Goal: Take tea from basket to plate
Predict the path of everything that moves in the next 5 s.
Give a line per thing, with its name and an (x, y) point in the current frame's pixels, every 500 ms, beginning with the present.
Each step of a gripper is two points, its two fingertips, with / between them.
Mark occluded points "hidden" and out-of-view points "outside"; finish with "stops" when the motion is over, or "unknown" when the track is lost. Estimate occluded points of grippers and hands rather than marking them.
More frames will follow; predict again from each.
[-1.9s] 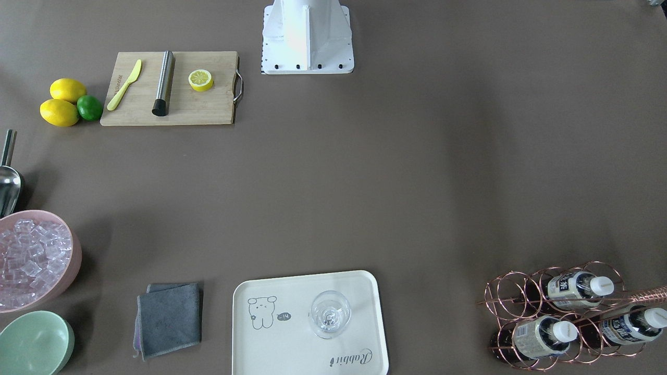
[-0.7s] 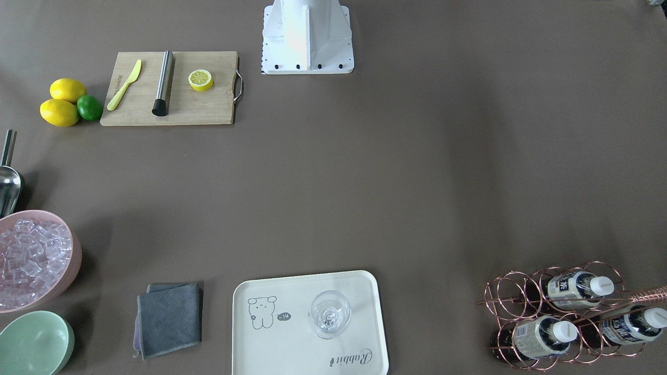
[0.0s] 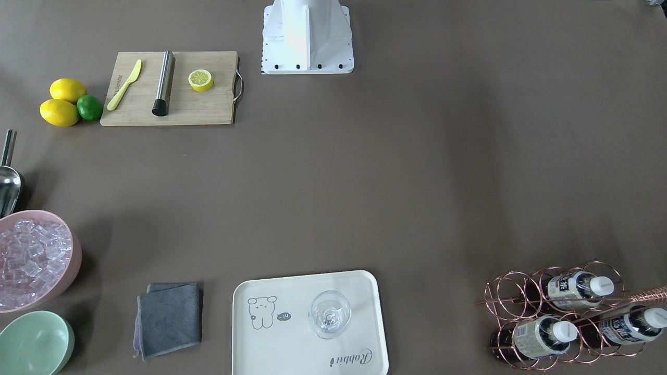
robot's left gripper: outside outside outside outside outside outside outside outside outside outside/(623, 250) (666, 317)/(622, 260)

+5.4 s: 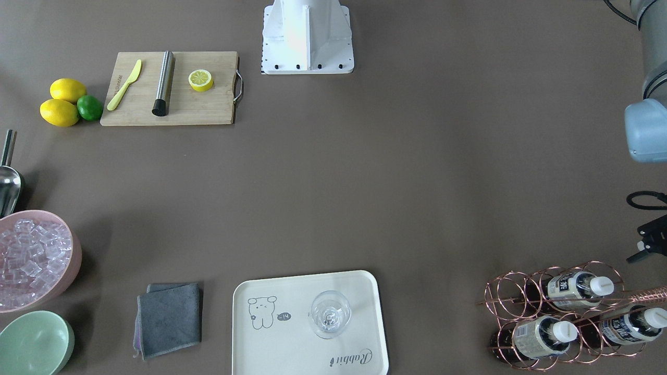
copper wire basket: (568, 315) (568, 315) (568, 315) (568, 311) (559, 235) (541, 170) (471, 161) (419, 150) (382, 139) (346, 128) (340, 126)
white-capped tea bottle: (535, 339) (535, 339) (535, 339) (535, 336) (540, 270) (530, 211) (446, 190) (386, 174) (346, 160) (306, 147) (300, 143)
white-capped tea bottle: (569, 291) (569, 291) (569, 291) (569, 287) (563, 212) (547, 147) (477, 137) (425, 127) (387, 118) (349, 108) (343, 108)
white-capped tea bottle: (620, 328) (620, 328) (620, 328) (620, 324) (617, 243) (602, 175) (527, 174) (471, 168) (430, 158) (390, 147) (381, 145)
robot's left gripper: outside/(637, 261) outside/(642, 266) (656, 297)/(646, 283) outside outside outside/(656, 119) (529, 110)/(521, 99) (428, 102)/(424, 91) (368, 101)/(365, 91) (344, 93)/(341, 82) (339, 91)/(337, 81)
robot's right gripper: outside outside outside outside outside outside outside outside outside outside (38, 174)/outside

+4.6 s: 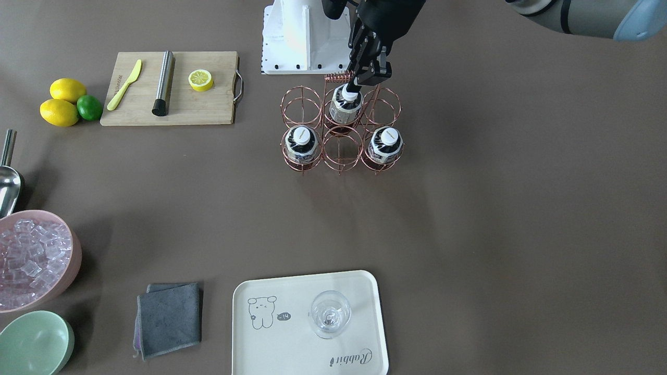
white-capped tea bottle: (301, 145) (299, 143) (297, 142) (296, 140) (297, 140) (297, 140) (297, 140) (297, 140) (297, 140) (296, 137) (290, 136)
robot's left gripper: (343, 91)/(340, 81) (338, 91)/(335, 81) (330, 98)/(327, 88) (330, 98)/(327, 88) (331, 99)/(328, 89) (332, 99)/(329, 90) (333, 100)/(330, 90) (336, 101)/(333, 91) (335, 100)/(332, 90) (334, 96)/(331, 87) (333, 93)/(330, 83)
robot's right gripper: outside (48, 175)/(6, 168) (117, 176)/(80, 166) (205, 150)/(170, 138) (278, 134)/(241, 121) (307, 145)/(272, 130) (321, 146)/(285, 130) (319, 143)/(287, 129) (319, 139)/(288, 125) (308, 129)/(294, 122) (287, 109)/(272, 102)

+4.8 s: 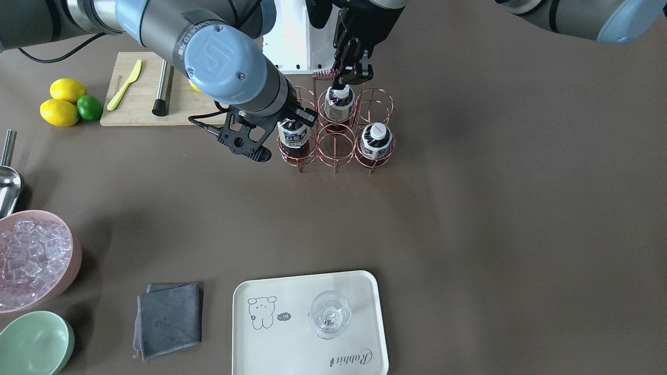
copper wire basket: (337, 125) (324, 139) (316, 151) (328, 148) (327, 147) (350, 148) (406, 151) (462, 155) (516, 187) (569, 228) (579, 263)
white-capped tea bottle: (295, 133) (279, 142) (267, 152) (267, 186) (258, 229) (254, 264) (255, 289) (257, 314) (262, 320) (269, 321) (270, 321)
white-capped tea bottle: (338, 105) (325, 118) (318, 129) (329, 128) (329, 127) (354, 126) (410, 126) (465, 126) (522, 159) (579, 204) (591, 239)
white-capped tea bottle: (375, 142) (366, 153) (362, 162) (373, 159) (370, 157) (396, 156) (459, 155) (523, 153) (580, 190) (636, 238) (645, 279)
robot's left gripper: (333, 94)/(331, 84) (332, 90)/(330, 80) (335, 83)/(333, 74) (341, 81)/(338, 71) (339, 83)/(337, 73) (339, 84)/(336, 74) (396, 68)/(390, 58) (523, 76)/(512, 67) (622, 112)/(609, 103) outside outside
robot's right gripper: (300, 116)/(286, 109) (265, 104)/(248, 96) (262, 131)/(244, 122) (269, 150)/(248, 141) (262, 189)/(241, 179) (243, 261)/(223, 253) (238, 283)/(218, 279) (249, 301)/(228, 300) (260, 308)/(240, 310) (264, 307)/(244, 310) (279, 300)/(243, 307)

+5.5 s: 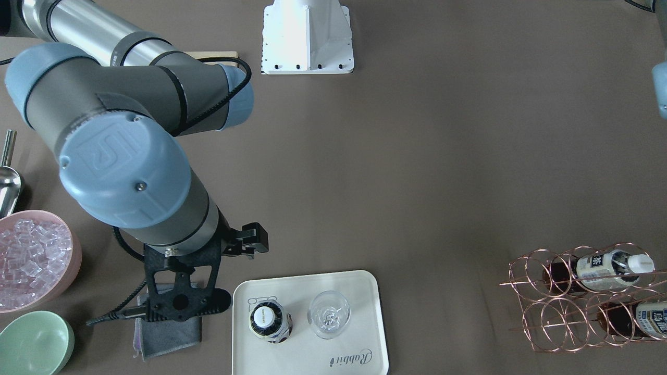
white-capped tea bottle: (596, 273) (596, 283) (592, 284) (586, 281) (581, 279) stops
white-capped tea bottle: (648, 319) (648, 330) (644, 332) (638, 329) (633, 326) (629, 322) stops
robot's left gripper: outside outside outside outside outside outside/(661, 249) outside/(666, 248) outside outside outside outside/(664, 149)
robot's right gripper: (250, 255)/(193, 262) (140, 210)/(87, 213) outside outside outside outside outside outside outside outside outside

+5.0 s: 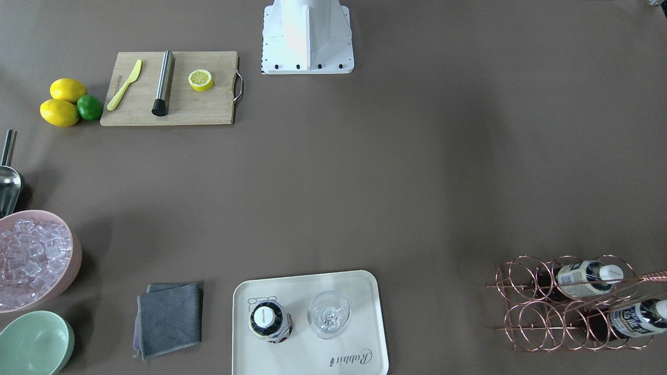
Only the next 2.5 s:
robot's left gripper: outside/(664, 150) outside outside stops

